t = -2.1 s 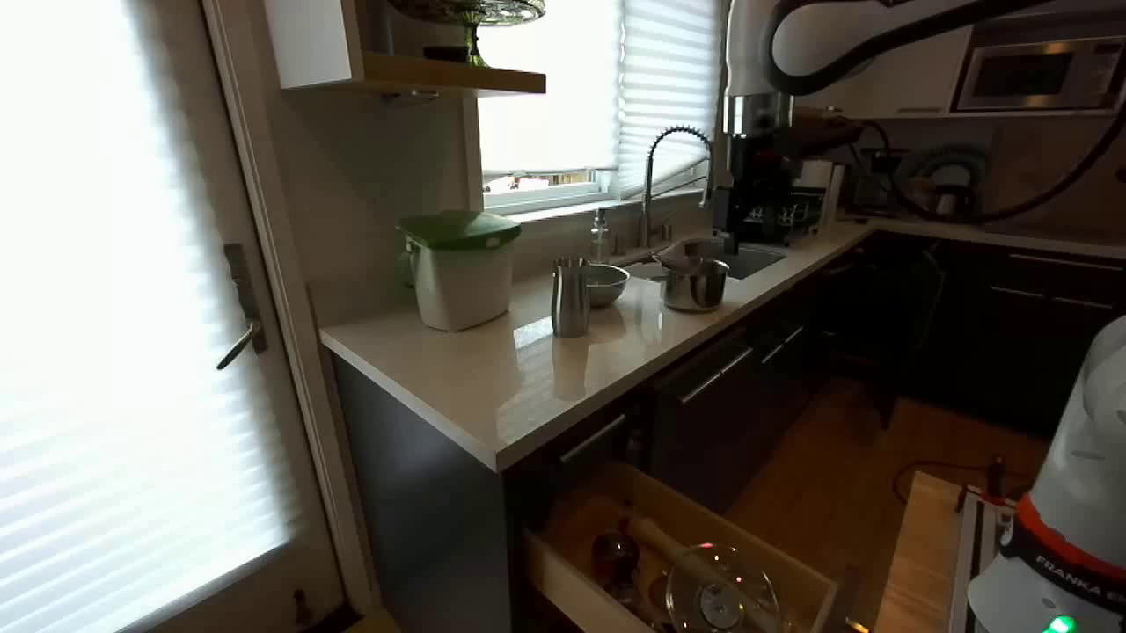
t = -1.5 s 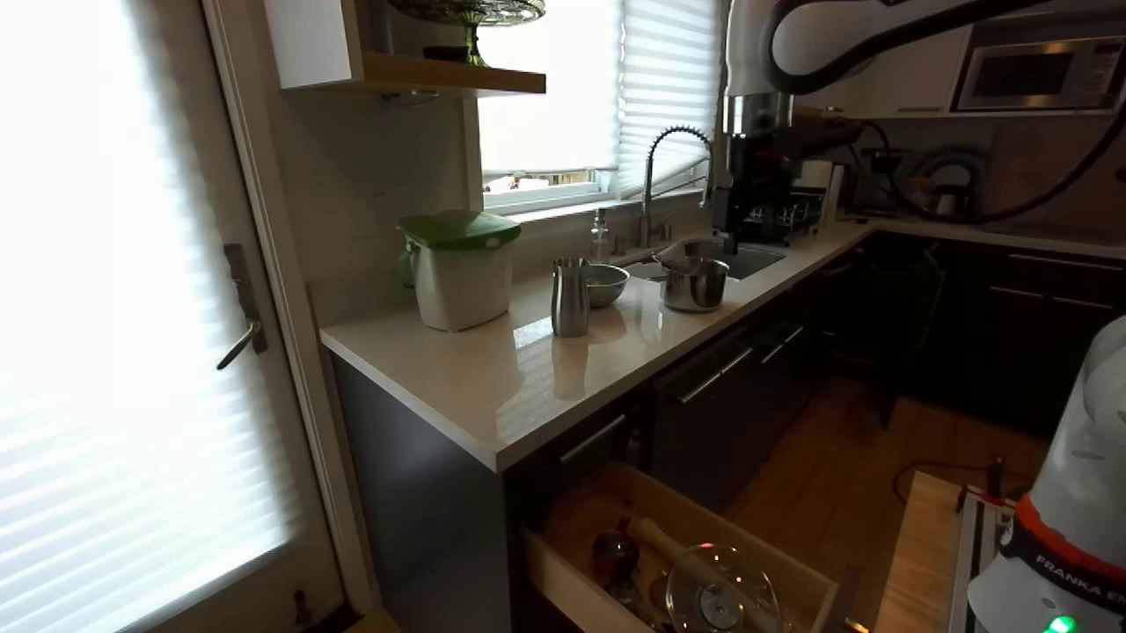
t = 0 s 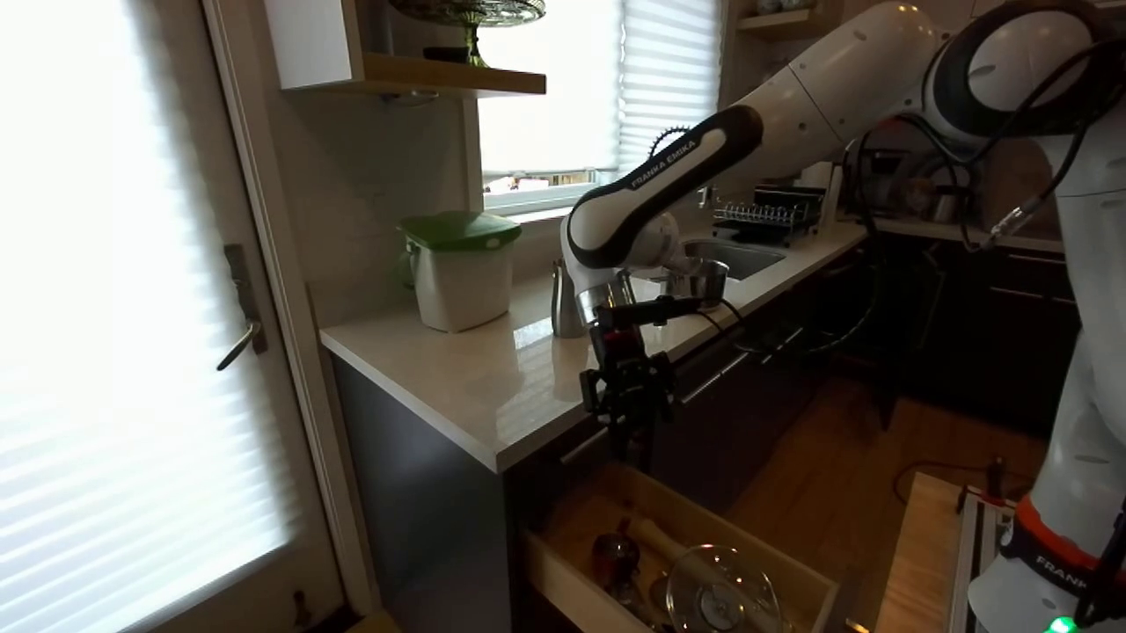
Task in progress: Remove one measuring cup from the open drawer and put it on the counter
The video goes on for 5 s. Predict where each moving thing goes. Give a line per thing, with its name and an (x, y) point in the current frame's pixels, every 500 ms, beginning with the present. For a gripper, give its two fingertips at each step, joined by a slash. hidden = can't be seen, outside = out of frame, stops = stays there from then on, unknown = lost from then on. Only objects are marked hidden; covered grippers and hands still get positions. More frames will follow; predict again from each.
gripper: (668, 421)/(621, 437) (671, 464)/(620, 489) (665, 575)/(595, 582) (653, 589)/(581, 583) (653, 590)/(581, 585) (640, 585)/(570, 576) (695, 566)/(631, 552) (706, 514)/(651, 502) (702, 518)/(648, 506) (678, 540)/(625, 523) (673, 540)/(623, 520)

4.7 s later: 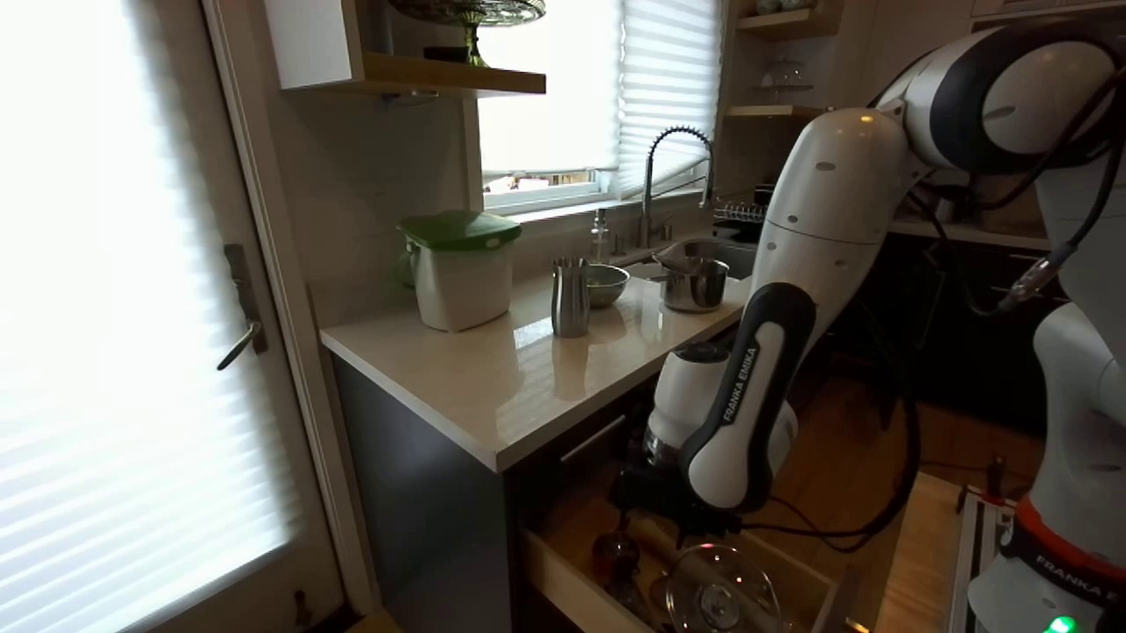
small metal measuring cup: (616, 543) (616, 543) (616, 543) (616, 543) (616, 543) (626, 539) (636, 534) (646, 526) (645, 476) (645, 420) (647, 351)
gripper: (675, 543)/(623, 525) (676, 538)/(628, 516) (661, 540)/(635, 525) (642, 540)/(622, 527) (631, 541)/(628, 539) (629, 539)/(628, 539) (637, 520)/(636, 520) (667, 523)/(666, 523) (656, 476)/(655, 476) (670, 411)/(669, 410) (671, 349)/(670, 349)

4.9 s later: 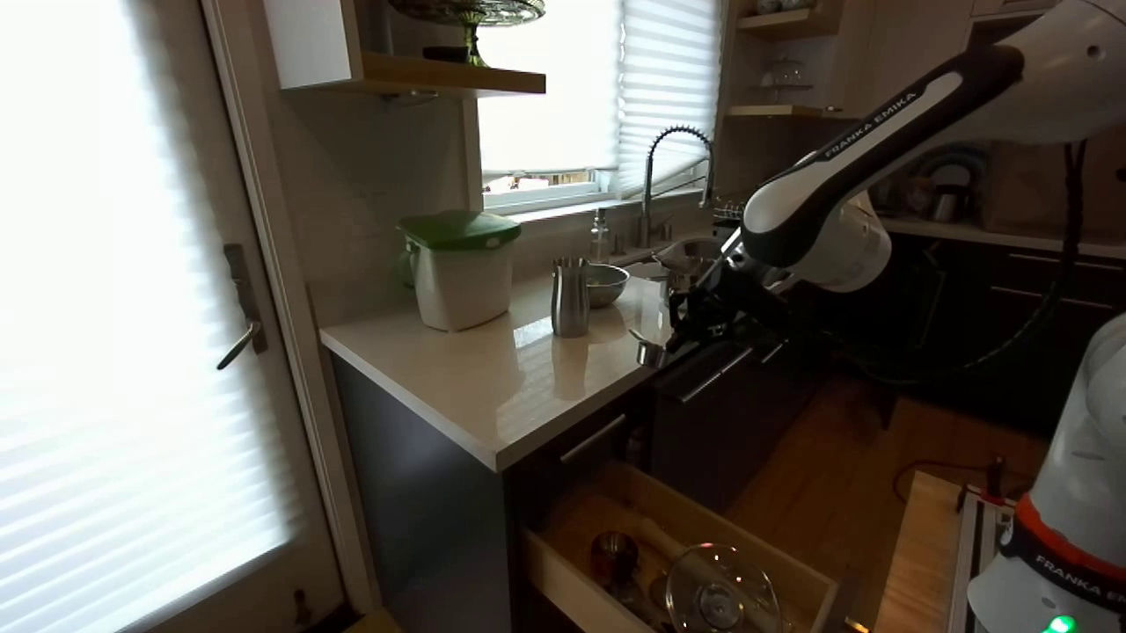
small metal measuring cup: (649, 352) (634, 344) (619, 336) (624, 327) (613, 329) (604, 330) (589, 339) (567, 347) (540, 352) (536, 357) (533, 361)
gripper: (670, 351)/(669, 351) (653, 334)/(652, 334) (638, 335)/(637, 334) (644, 326)/(643, 326) (630, 329)/(629, 329) (619, 322)/(618, 322) (615, 337)/(615, 337) (577, 346)/(576, 346) (560, 350)/(559, 350) (552, 354)/(551, 354) (554, 360)/(551, 358)

